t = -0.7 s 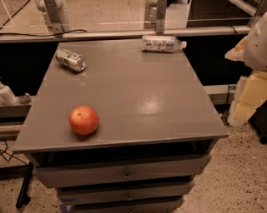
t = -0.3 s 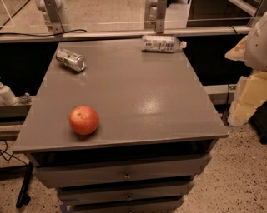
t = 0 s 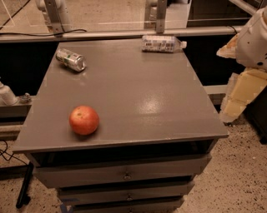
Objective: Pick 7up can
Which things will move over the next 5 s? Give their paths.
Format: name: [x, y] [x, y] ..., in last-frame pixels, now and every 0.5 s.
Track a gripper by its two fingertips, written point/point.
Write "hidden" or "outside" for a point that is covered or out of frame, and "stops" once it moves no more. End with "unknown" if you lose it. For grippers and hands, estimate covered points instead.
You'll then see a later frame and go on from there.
robot gripper: [225, 120]/[218, 54] [191, 103]/[191, 42] [155, 84]/[164, 35] [128, 70]/[144, 33] [123, 69]/[136, 37] [105, 64]/[117, 37] [87, 59]/[98, 37] [87, 59]/[98, 38] [78, 65]/[90, 45] [69, 70]/[81, 51] [68, 71]/[79, 53]

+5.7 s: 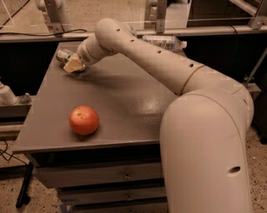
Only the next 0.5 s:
silver and green 7up can: [71, 61] [66, 55]
robot gripper: [67, 71]/[76, 56] [63, 64]/[72, 50]

